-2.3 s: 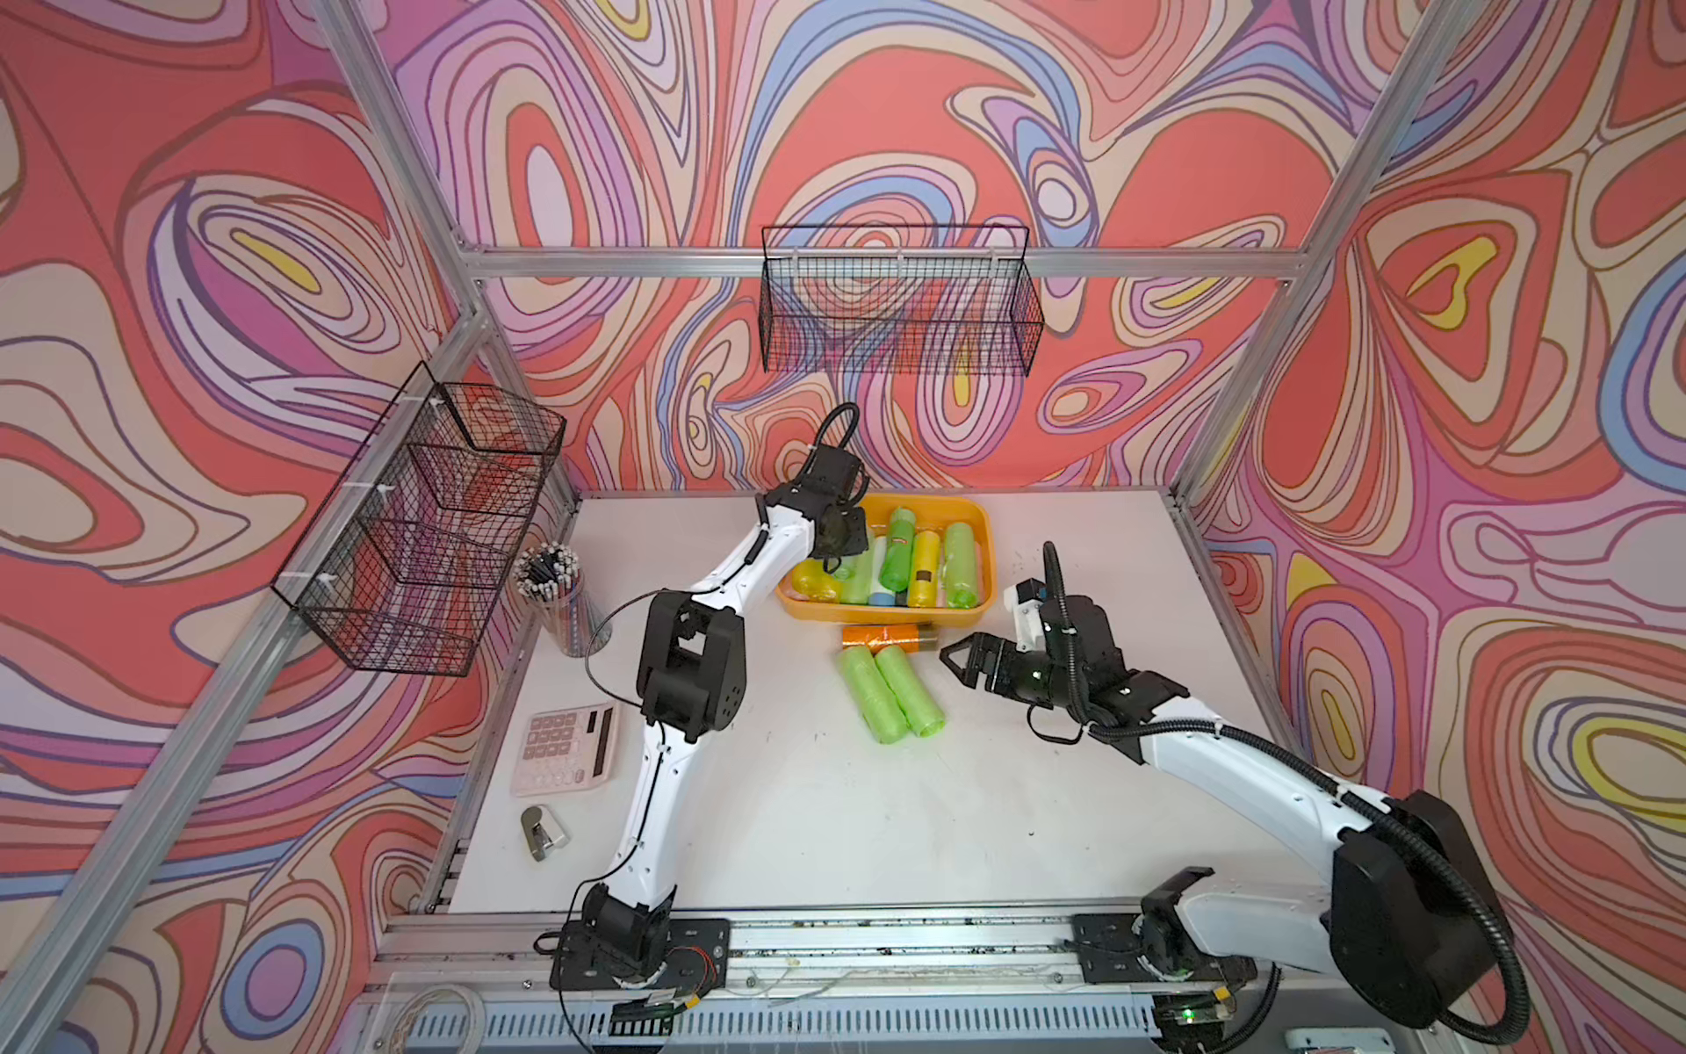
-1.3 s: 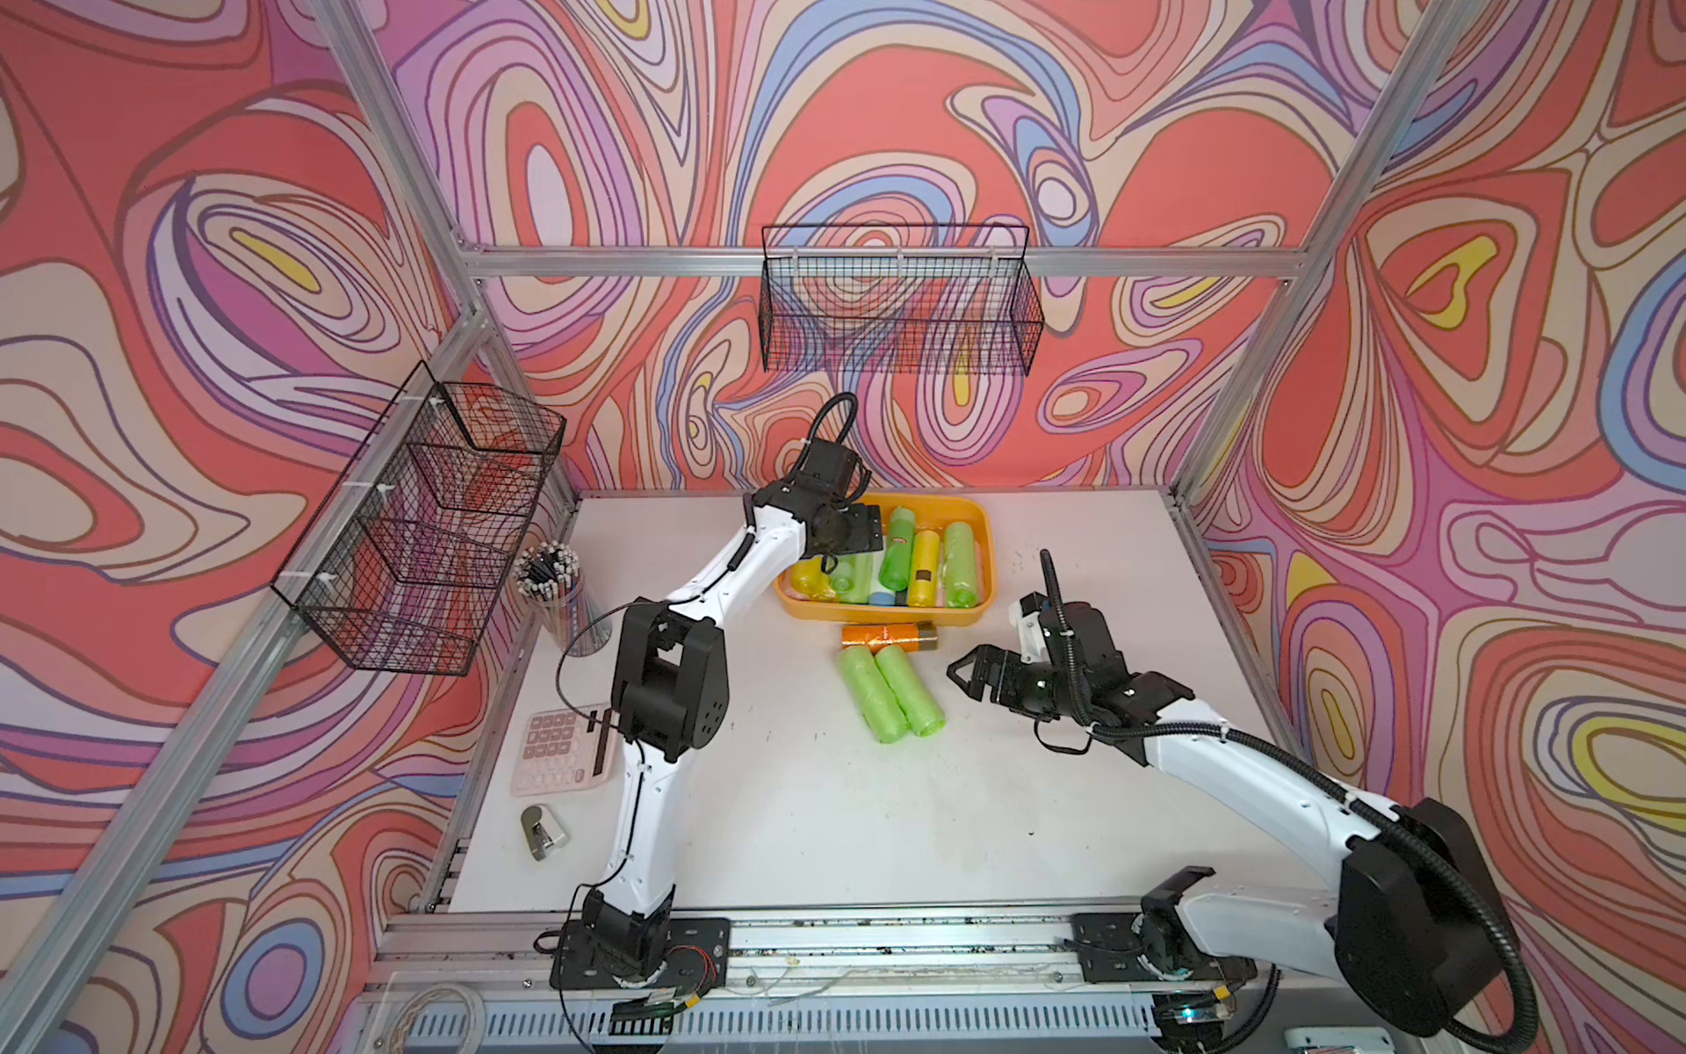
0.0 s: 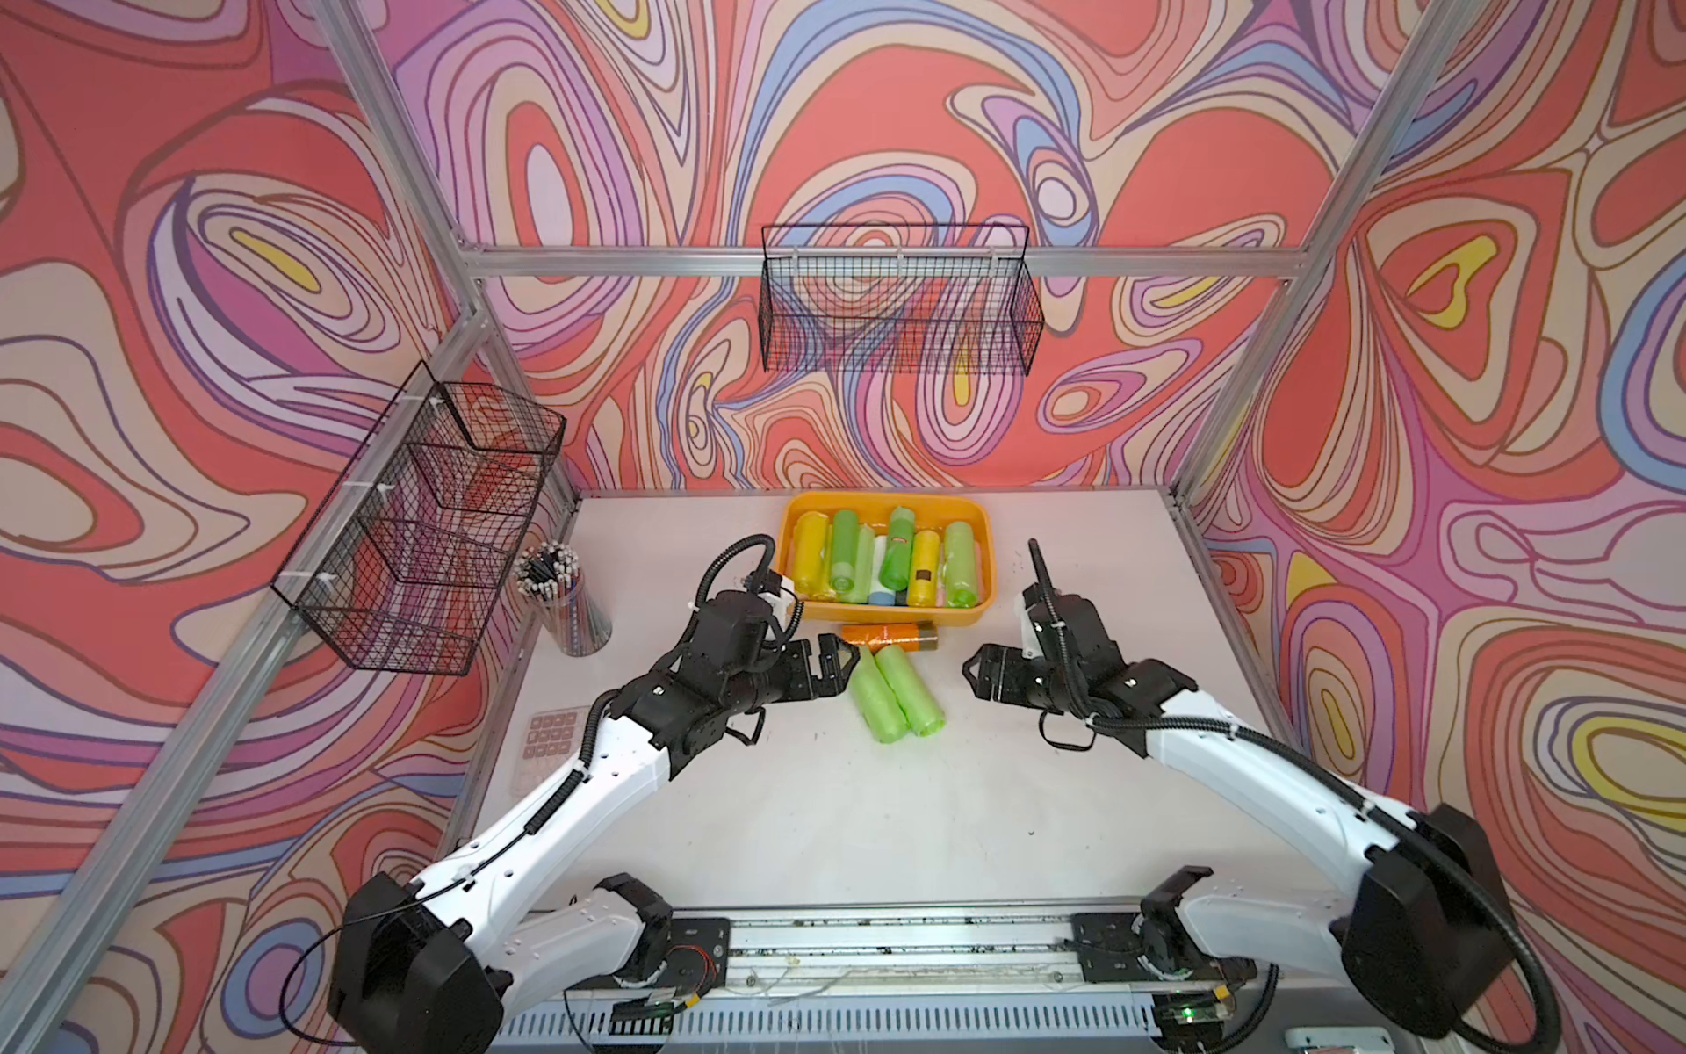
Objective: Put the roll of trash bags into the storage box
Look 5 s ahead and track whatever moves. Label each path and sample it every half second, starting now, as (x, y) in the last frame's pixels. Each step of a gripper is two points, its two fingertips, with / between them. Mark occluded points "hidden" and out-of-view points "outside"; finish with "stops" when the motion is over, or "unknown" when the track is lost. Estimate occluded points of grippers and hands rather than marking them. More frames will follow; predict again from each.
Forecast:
light green trash bag roll: (909, 690) (909, 690) (909, 690) (908, 690) (906, 690) (919, 697) (930, 698) (939, 694) (929, 659) (909, 617) (876, 584)
robot's left gripper: (798, 661)/(857, 654) (778, 708)/(835, 700) (776, 719)/(832, 711) (769, 715)/(826, 708) (768, 715)/(825, 708) (771, 717)/(827, 709) (776, 720)/(832, 711) (782, 720)/(838, 711) (763, 687)/(823, 683) (767, 666)/(827, 663) (759, 658)/(822, 654)
robot's right gripper: (964, 669)/(1011, 677) (907, 673)/(942, 674) (898, 685)/(929, 685) (896, 685)/(927, 686) (891, 693)/(922, 693) (899, 697)/(921, 697) (917, 700)/(937, 702) (921, 691)/(940, 694) (916, 659)/(935, 663) (892, 612)/(912, 617) (858, 579)/(878, 583)

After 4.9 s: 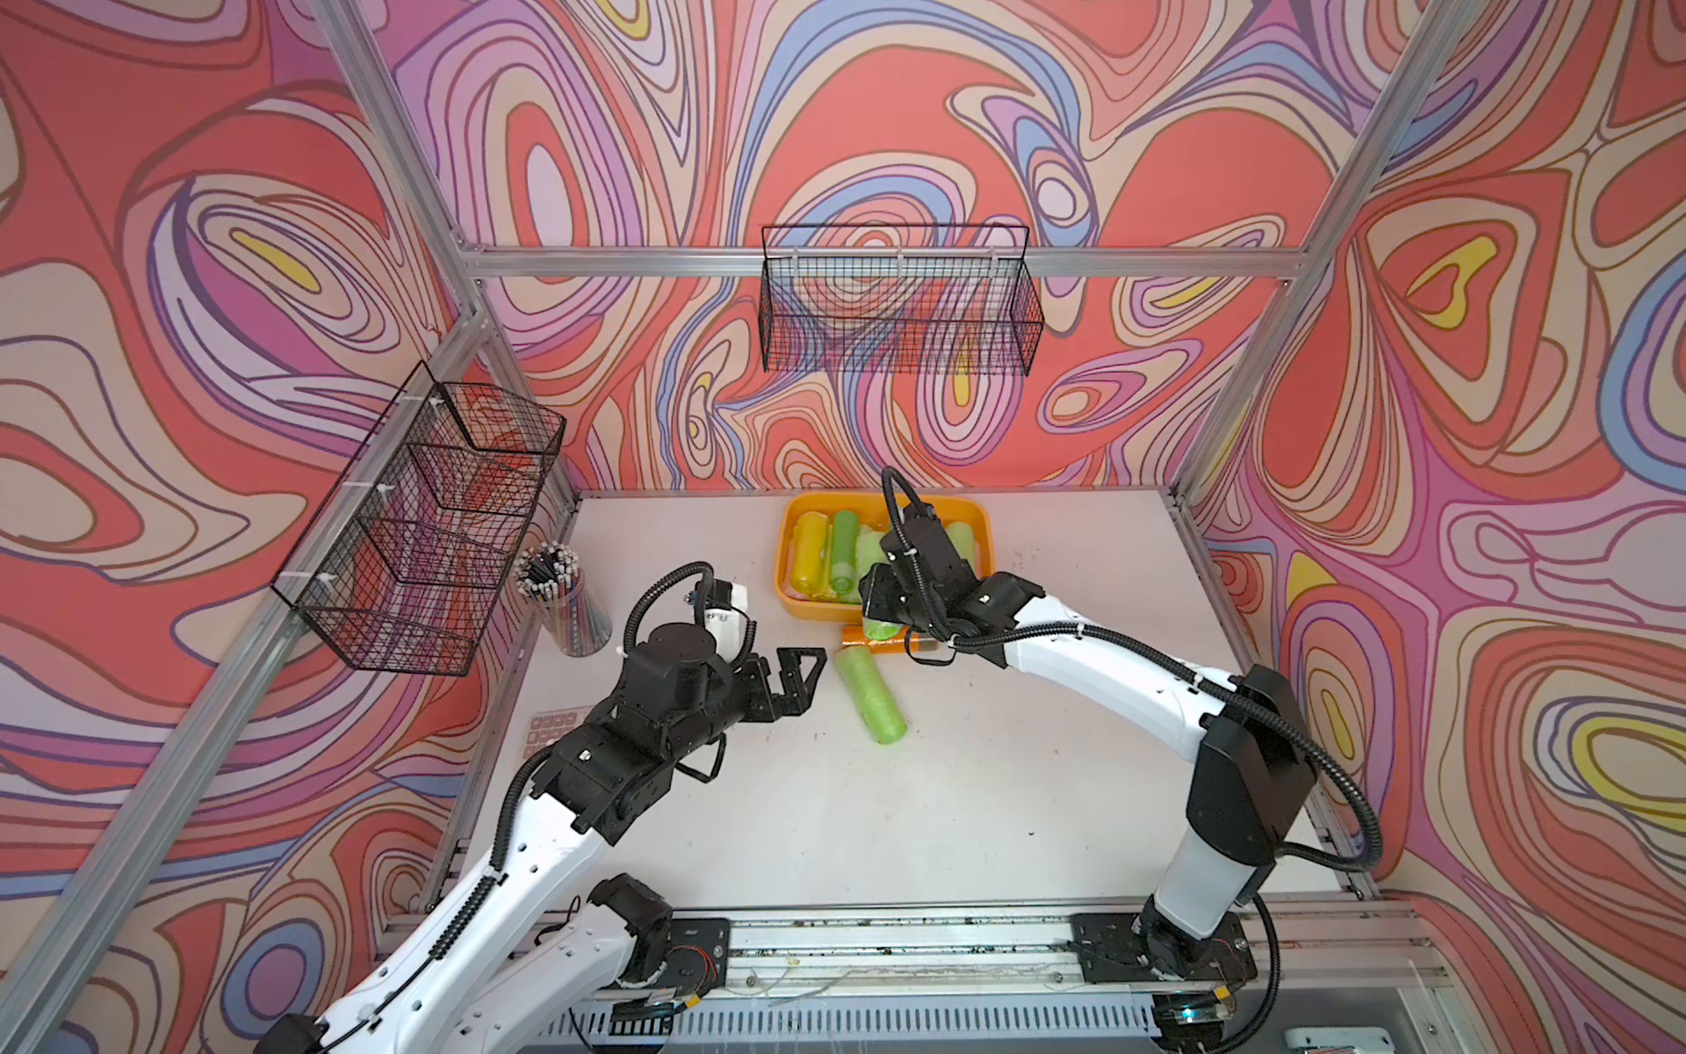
light green trash bag roll: (877, 588) (869, 572) (870, 562) (867, 551) stops
robot's left gripper: (761, 658)/(823, 656) (752, 655)/(815, 650) (747, 653)/(811, 648) (746, 652)/(811, 647) (741, 650)/(807, 646) (741, 652)/(806, 648) (745, 657)/(811, 652) (787, 673)/(849, 664) (818, 685)/(881, 676) (844, 674)/(909, 669) (823, 684)/(889, 680)
robot's right gripper: (862, 586)/(882, 589) (854, 569)/(874, 573) (861, 565)/(880, 570) (856, 546)/(874, 551) (851, 546)/(868, 550) (832, 536)/(869, 548) (845, 520)/(895, 534) (912, 548)/(967, 560) (994, 620)/(1053, 630) (1026, 659)/(1084, 671) (1042, 681)/(1096, 695)

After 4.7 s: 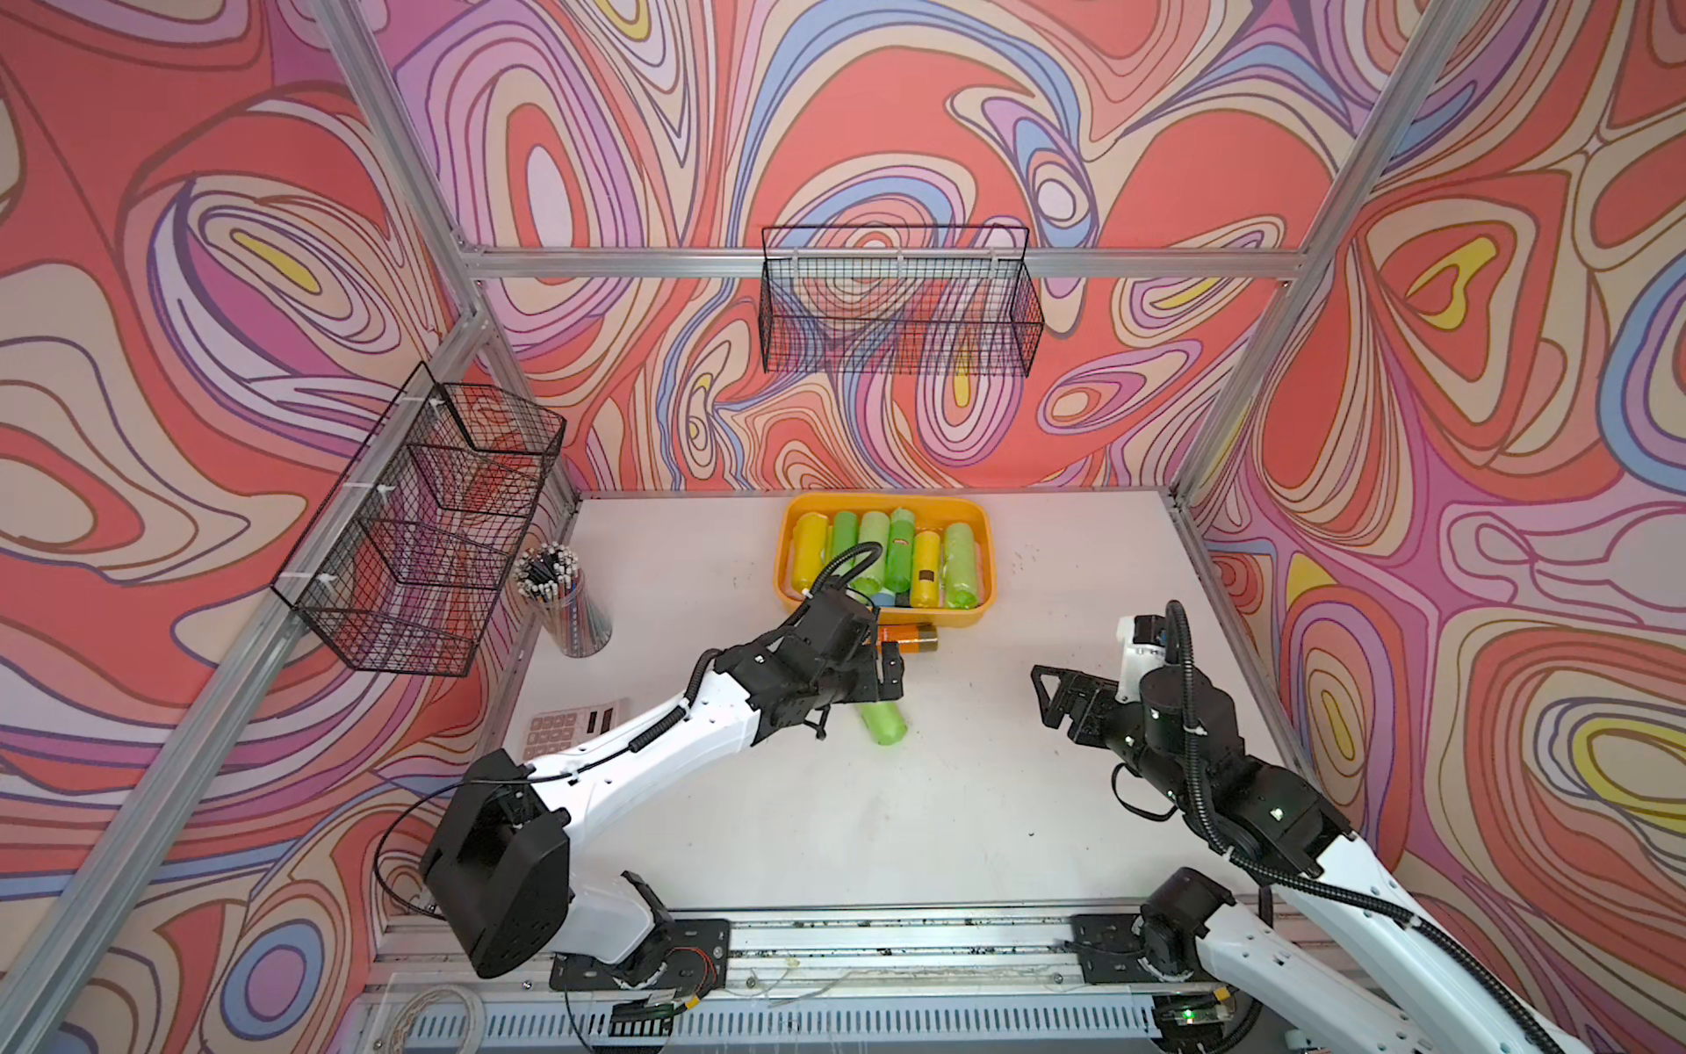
light green trash bag roll: (872, 693) (872, 693) (873, 693) (873, 694) (871, 697) (870, 698) (874, 694) (877, 687) (883, 673) (890, 645) (876, 602)
robot's left gripper: (836, 670)/(902, 666) (823, 694)/(887, 688) (833, 698)/(883, 693) (846, 694)/(886, 689) (852, 699)/(890, 695) (862, 700)/(889, 698) (867, 695)/(892, 693) (872, 684)/(895, 682) (879, 668)/(903, 667) (895, 644)/(918, 643) (887, 596)/(910, 595)
robot's right gripper: (1035, 670)/(1092, 683) (1037, 692)/(1090, 705) (1034, 698)/(1087, 712) (1031, 700)/(1085, 715) (1026, 700)/(1079, 716) (1025, 703)/(1078, 720) (1017, 700)/(1069, 716) (1006, 700)/(1055, 715) (996, 695)/(1042, 710) stops

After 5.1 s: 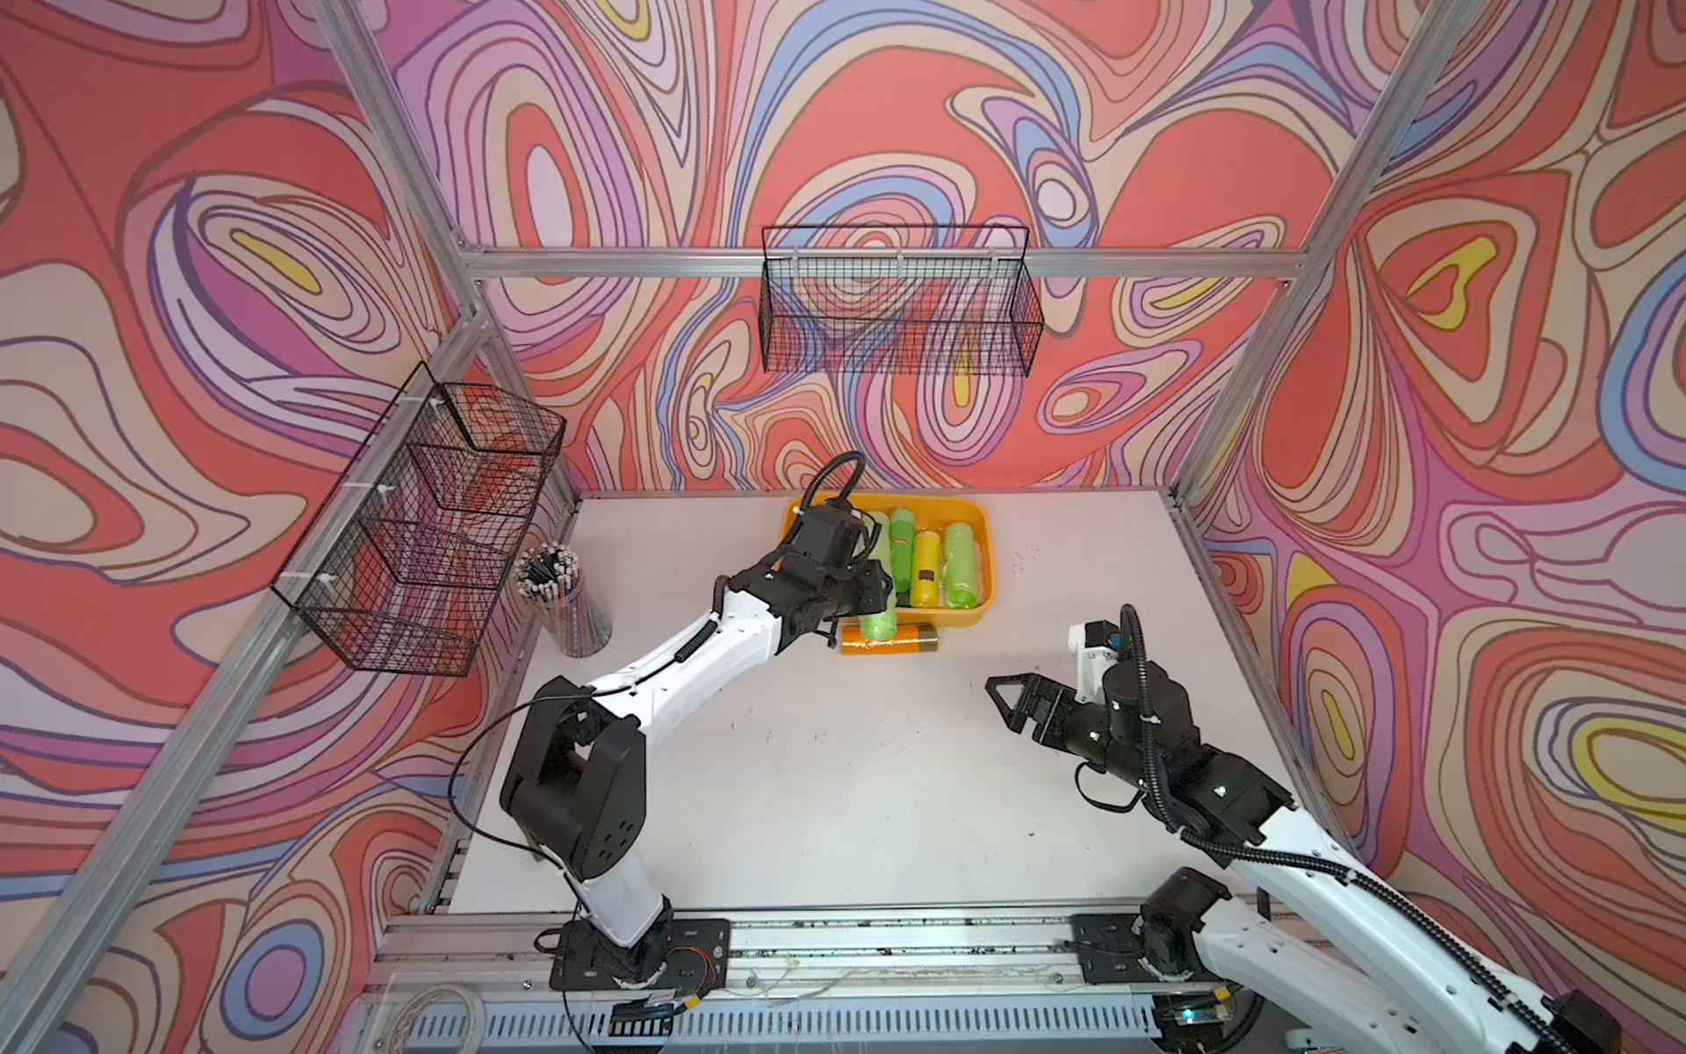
light green trash bag roll: (872, 590) (827, 550) (825, 542) stops
robot's left gripper: (869, 587)/(891, 584) (819, 550)/(841, 544) (811, 535)/(834, 533) (814, 527)/(837, 527) (810, 530)/(846, 533) (819, 529)/(878, 536) (810, 574)/(873, 576) (791, 637)/(853, 634) (785, 655)/(846, 651) stops
robot's right gripper: (989, 682)/(1033, 699) (968, 668)/(1013, 682) (939, 646)/(985, 657) (933, 643)/(980, 653) (929, 643)/(976, 654) (929, 648)/(974, 664) (940, 656)/(978, 681) (924, 648)/(957, 675) (910, 642)/(937, 668) (911, 648)/(931, 670) (899, 648)/(915, 665)

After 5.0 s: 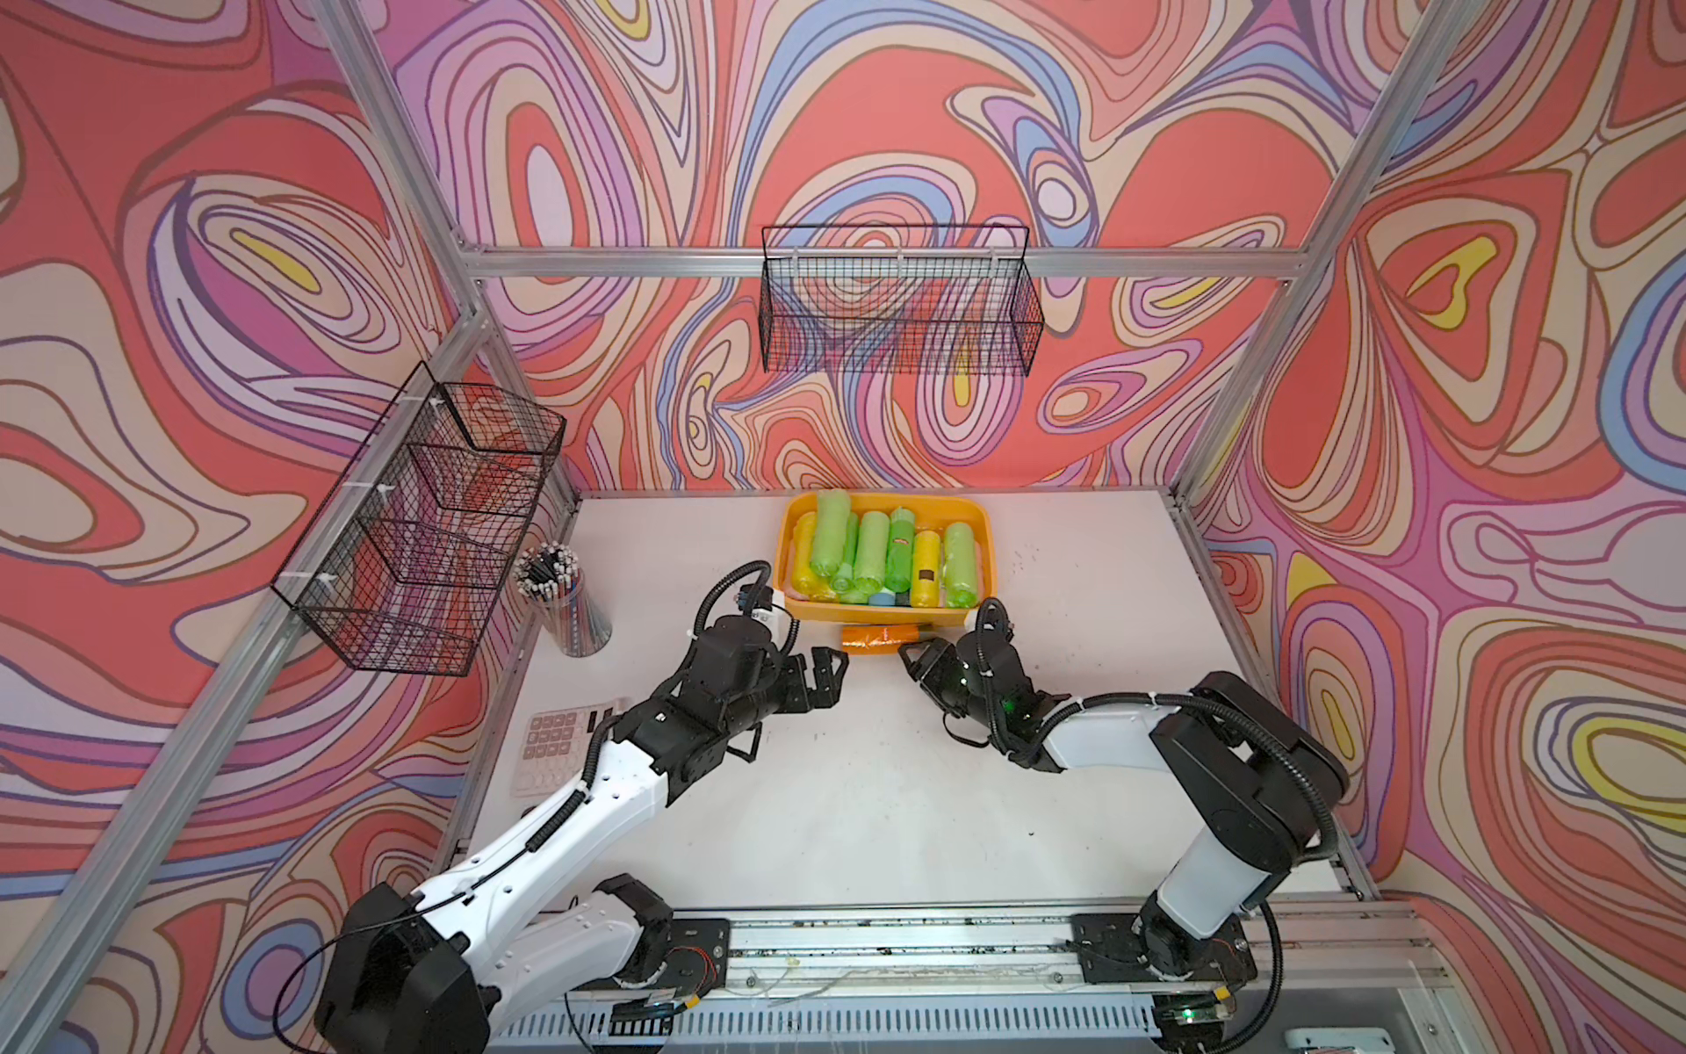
robot's right gripper: (900, 648)/(916, 666) (892, 645)/(906, 663) (891, 646)/(905, 665) (883, 634)/(896, 656) (875, 625)/(887, 650) (878, 627)/(887, 648) (879, 636)/(884, 646) (897, 655)/(903, 665) (893, 642)/(906, 662) (889, 624)/(907, 653) (889, 621)/(907, 650)

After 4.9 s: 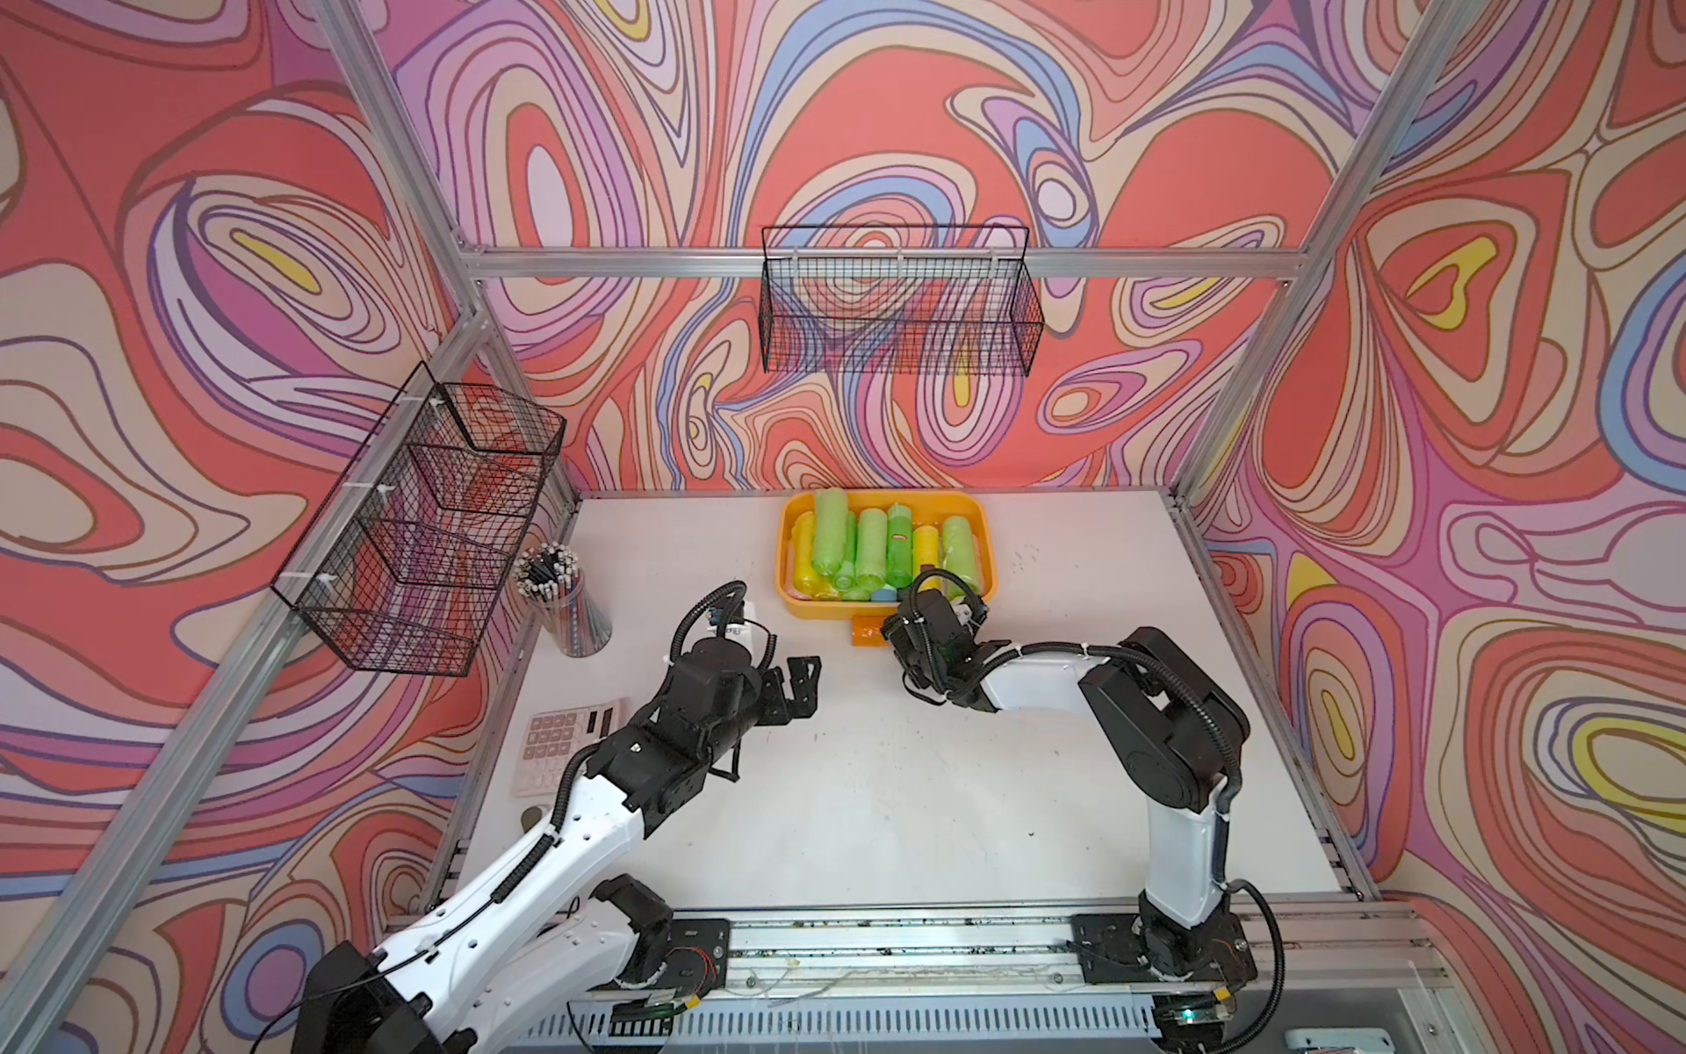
orange trash bag roll: (896, 630) (898, 627) (896, 627) (909, 640) (922, 653) (936, 668) (945, 673) (941, 659) (932, 637) (917, 599) (917, 551)
robot's left gripper: (754, 667)/(818, 662) (746, 667)/(811, 662) (740, 666)/(806, 661) (737, 668)/(803, 662) (731, 668)/(797, 662) (737, 674)/(802, 669) (768, 659)/(830, 656) (785, 656)/(848, 653) (795, 643)/(858, 641) (793, 633)/(856, 631) (804, 631)/(867, 628)
robot's right gripper: (888, 621)/(906, 650) (891, 614)/(910, 644) (886, 617)/(907, 642) (903, 645)/(930, 668) (918, 663)/(940, 677) (934, 677)/(951, 684) (932, 684)/(945, 690) (931, 666)/(943, 672) (917, 645)/(929, 651) (899, 610)/(909, 615) (902, 546)/(913, 550)

